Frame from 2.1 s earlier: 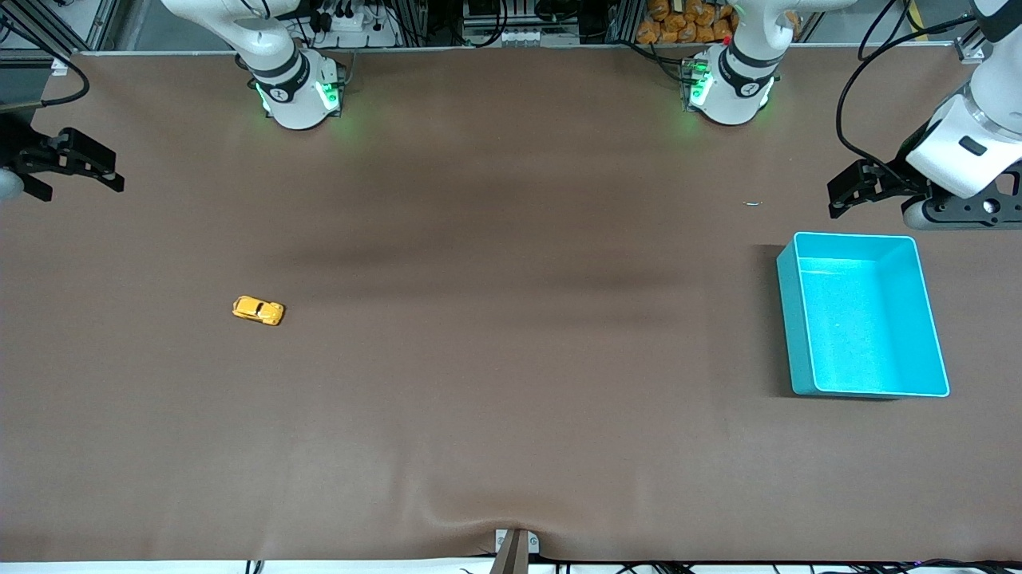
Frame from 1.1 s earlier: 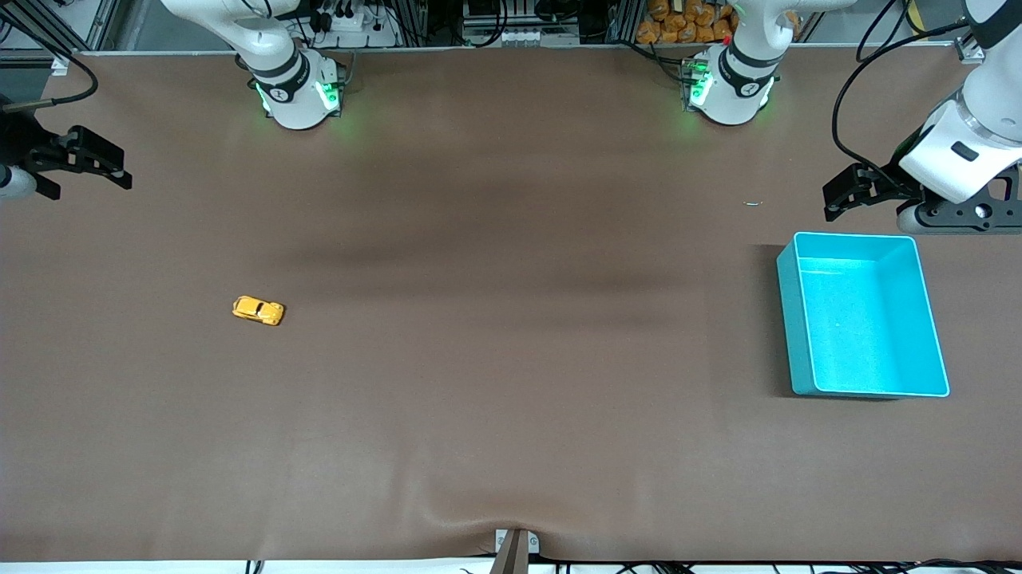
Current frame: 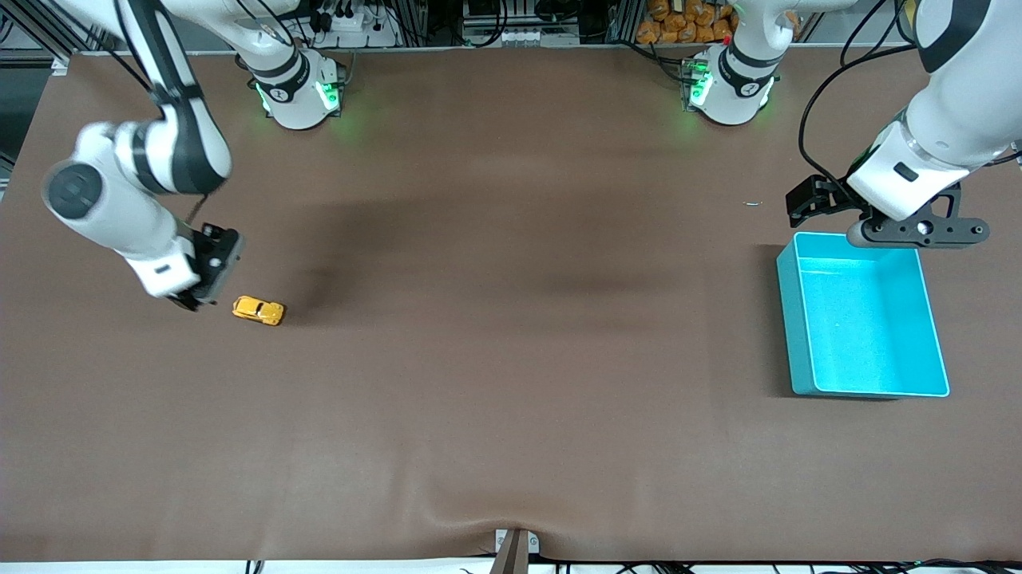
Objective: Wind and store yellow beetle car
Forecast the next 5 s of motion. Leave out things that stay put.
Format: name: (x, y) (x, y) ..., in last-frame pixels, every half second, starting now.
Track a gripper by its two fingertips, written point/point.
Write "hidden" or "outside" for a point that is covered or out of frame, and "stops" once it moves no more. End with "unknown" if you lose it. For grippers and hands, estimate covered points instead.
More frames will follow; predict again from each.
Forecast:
yellow toy beetle car: (259, 311) (259, 311) (259, 311) (259, 311) (259, 310) (259, 309) (258, 309) (249, 309) (240, 309) (226, 309) (204, 309)
robot's right gripper: (209, 299)/(232, 258) (239, 316)/(249, 275) (244, 322)/(253, 283) (250, 318)/(256, 291) (250, 316)/(254, 299) (252, 316)/(254, 299) (252, 316)/(254, 299) (251, 316)/(253, 299) (235, 315)/(237, 298) (218, 316)/(220, 299) (196, 316)/(199, 299)

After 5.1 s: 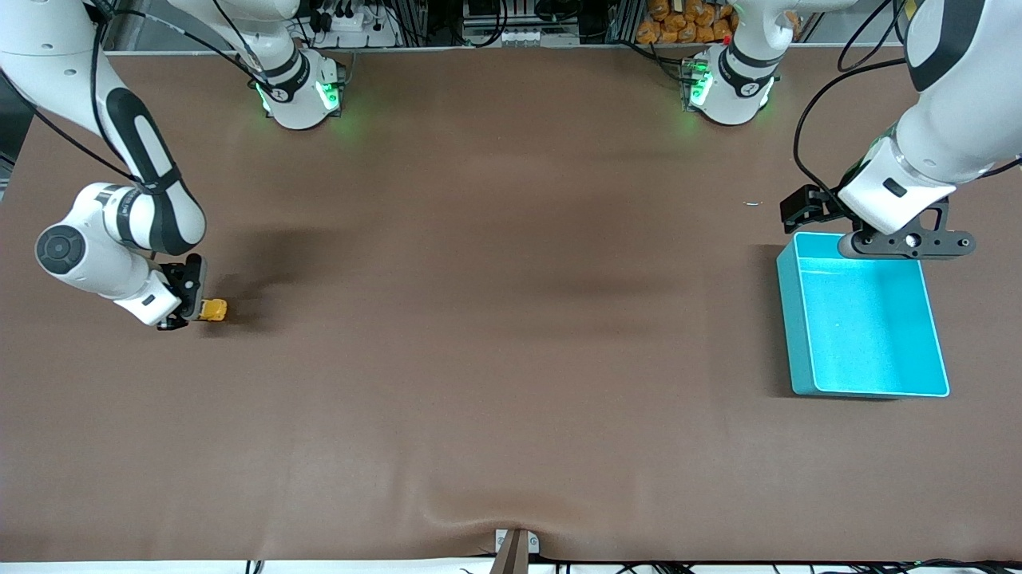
yellow toy beetle car: (201, 309) (187, 309) (207, 309) (249, 309) (435, 307) (658, 289) (751, 274) stops
robot's left gripper: (789, 228)/(851, 229) (789, 228)/(851, 228) (789, 229)/(851, 228) (788, 230)/(850, 229) (787, 231)/(849, 230) (786, 232)/(847, 231) (786, 232)/(847, 231) (774, 236)/(829, 222) (754, 240)/(801, 218) (741, 251)/(778, 225) (754, 268)/(776, 233)
robot's right gripper: (193, 316)/(196, 299) (179, 315)/(181, 299) (172, 316)/(175, 298) (131, 334)/(137, 291) (125, 330)/(132, 287) (126, 331)/(133, 288) (66, 356)/(97, 311) (34, 313)/(88, 278) (18, 288)/(77, 267) (39, 242)/(104, 232) (44, 241)/(110, 232)

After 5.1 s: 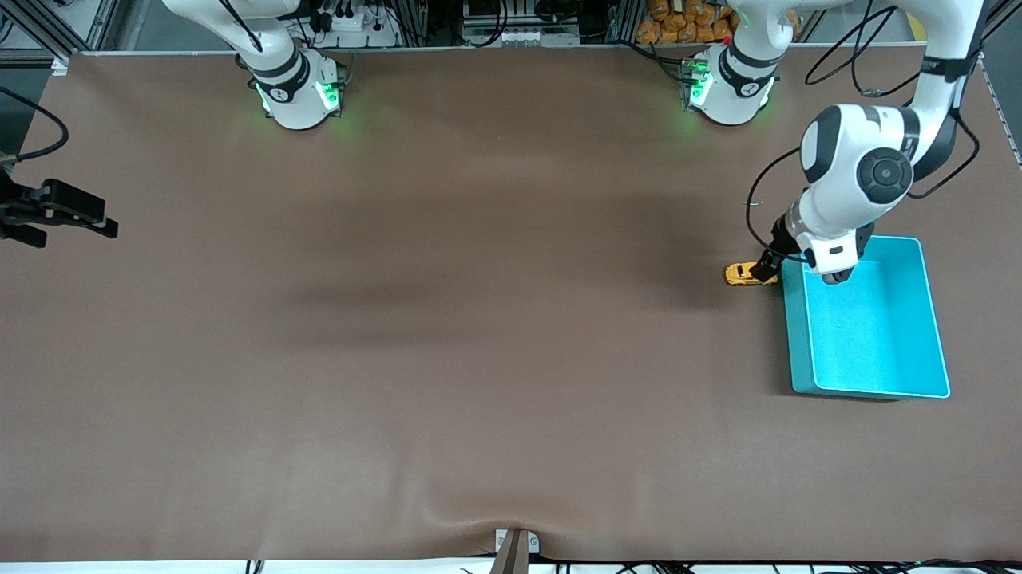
yellow toy beetle car: (751, 274) (751, 274) (751, 274) (751, 274) (752, 277) (743, 289) (780, 305) (834, 318) (859, 322) stops
robot's left gripper: (755, 271)/(774, 235) (754, 287)/(763, 248) (755, 287)/(762, 250) (748, 291)/(755, 254) (745, 285)/(749, 266) (738, 295)/(742, 277) (770, 311)/(780, 293) (824, 322)/(841, 307) (848, 321)/(870, 314) (855, 321)/(877, 317) (851, 325)/(872, 323)
robot's right gripper: (48, 240)/(113, 231) (67, 206)/(131, 197) (81, 203)/(143, 193) (82, 205)/(145, 196) (86, 210)/(147, 202) (86, 213)/(148, 205) (85, 214)/(147, 206) (85, 217)/(147, 209) (65, 215)/(130, 207) (51, 213)/(117, 205) (52, 213)/(118, 205)

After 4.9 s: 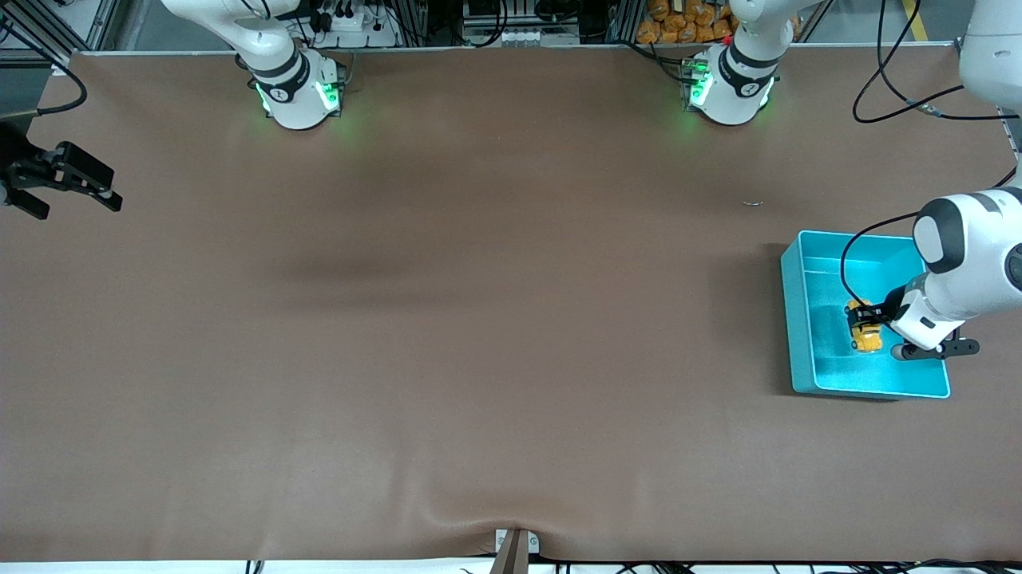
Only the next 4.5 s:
robot's left gripper: (852, 323)/(873, 321) (853, 325)/(875, 324) (852, 331)/(898, 329) (875, 328)/(930, 327) (859, 299)/(916, 299) (840, 244)/(903, 244) (856, 197)/(923, 196) (858, 186)/(926, 185) (844, 186)/(912, 185) (844, 187)/(912, 186)

